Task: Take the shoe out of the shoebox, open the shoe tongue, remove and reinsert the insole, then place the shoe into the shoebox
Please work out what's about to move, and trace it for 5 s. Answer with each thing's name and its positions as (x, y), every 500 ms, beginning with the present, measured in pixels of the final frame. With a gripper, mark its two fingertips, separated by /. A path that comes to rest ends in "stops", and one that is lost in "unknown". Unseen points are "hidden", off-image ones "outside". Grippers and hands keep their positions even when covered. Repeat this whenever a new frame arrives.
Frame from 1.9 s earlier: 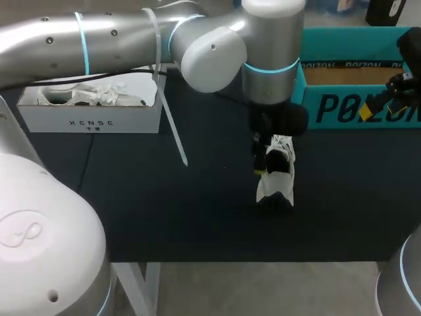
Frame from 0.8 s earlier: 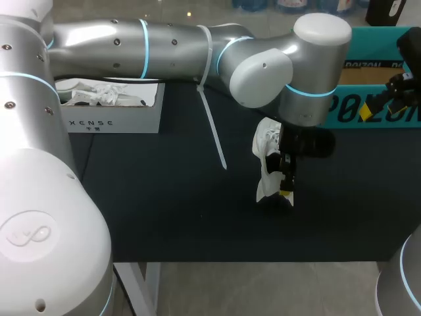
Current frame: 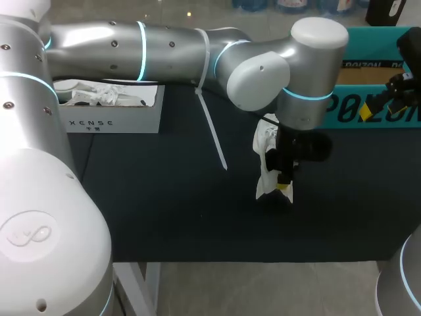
white sneaker with black logo: (274, 161) (275, 155) (230, 133) (203, 125) (196, 121) (167, 95) (131, 79) (119, 78) (111, 80) (89, 67) (82, 51)
left gripper: (281, 189)/(281, 176) (274, 184)/(275, 179) (230, 164)/(231, 159) (199, 153)/(201, 148) (188, 148)/(190, 143) (136, 118)/(139, 114) (81, 90)/(85, 88) (64, 82)/(68, 81) (56, 78)/(60, 78) (34, 56)/(38, 55) (29, 39)/(33, 38)

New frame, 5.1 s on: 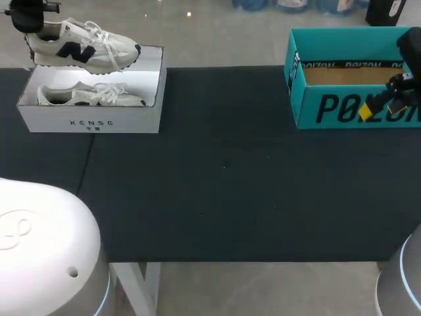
white sneaker with black logo: (81, 47) (87, 54) (93, 65) (96, 76) stops
left gripper: (29, 36)/(33, 35) (34, 45)/(38, 44) (42, 57)/(46, 57) (46, 69)/(57, 68) (41, 60)/(62, 58) (37, 51)/(66, 48) (29, 57)/(63, 54) (20, 73)/(54, 72) (10, 88)/(45, 91) (14, 94)/(49, 96) (22, 97)/(56, 98)

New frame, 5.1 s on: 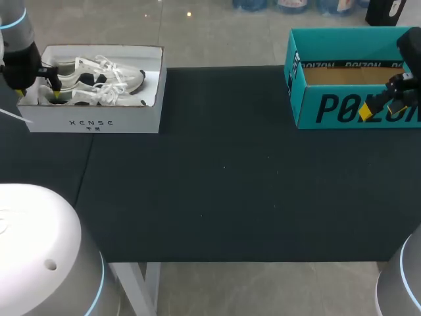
white sneaker with black logo: (91, 102) (91, 102) (93, 101) (97, 76) (101, 51) (135, 54) (181, 85) (212, 117) (239, 149) (258, 173) (261, 181)
left gripper: (23, 97)/(57, 99) (34, 96)/(53, 97) (39, 94)/(43, 94) (40, 65)/(44, 65) (42, 36)/(46, 35) (71, 33)/(75, 32) (117, 65)/(121, 63) (152, 98)/(156, 96) (184, 130)/(188, 128) (206, 158)/(210, 156) (207, 173)/(212, 172)

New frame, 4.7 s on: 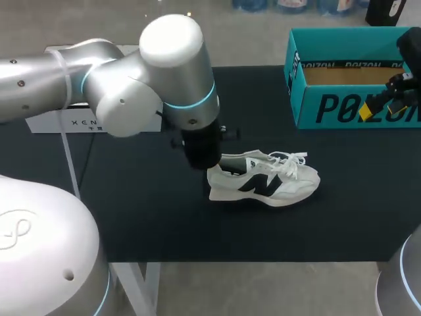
left gripper: (209, 167)/(213, 165) (206, 178)/(212, 176) (187, 147)/(218, 138) (166, 143)/(196, 121) (160, 151)/(188, 127) (151, 172)/(175, 143) (173, 184)/(184, 150) (192, 194)/(197, 162) (205, 197)/(209, 165) (212, 198)/(216, 167) (215, 199)/(219, 167)

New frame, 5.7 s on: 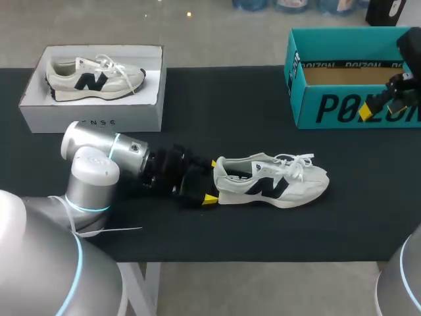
right gripper: (361, 118)/(390, 113) (361, 118)/(390, 113) (361, 118)/(390, 113) (361, 118)/(390, 113) (361, 118)/(390, 113) (361, 118)/(390, 113) (344, 126)/(378, 119) (307, 143)/(346, 132) (271, 158)/(313, 144) (263, 162)/(304, 152) (256, 169)/(296, 164)

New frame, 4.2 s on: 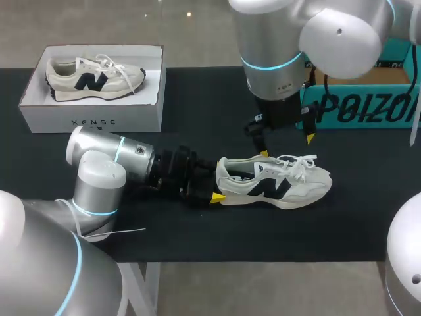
right gripper: (267, 158)/(309, 144) (260, 165)/(301, 157) (252, 174)/(292, 167) (250, 178)/(286, 169) (253, 181)/(287, 171) (259, 183)/(292, 173) (269, 181)/(294, 171) (282, 175)/(293, 169) (288, 170)/(294, 167) (290, 167)/(296, 165) (293, 164)/(297, 162)

